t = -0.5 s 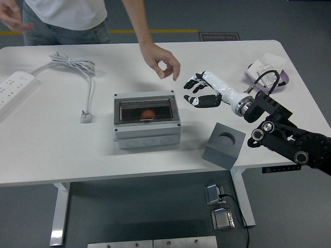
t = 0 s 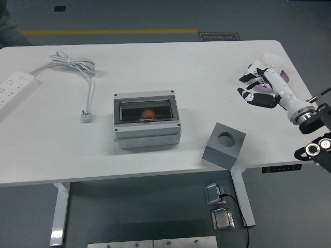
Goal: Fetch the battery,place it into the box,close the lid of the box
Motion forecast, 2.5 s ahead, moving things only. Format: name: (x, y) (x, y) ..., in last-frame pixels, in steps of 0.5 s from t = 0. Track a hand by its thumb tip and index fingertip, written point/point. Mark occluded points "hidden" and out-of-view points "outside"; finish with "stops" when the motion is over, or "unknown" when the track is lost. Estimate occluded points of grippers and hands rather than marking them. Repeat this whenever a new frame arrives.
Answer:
white and black robot hand: (238, 89)/(240, 80) (269, 111)/(266, 95) (269, 126)/(257, 116) (268, 123)/(250, 115) (280, 111)/(263, 99) (294, 97)/(280, 80)

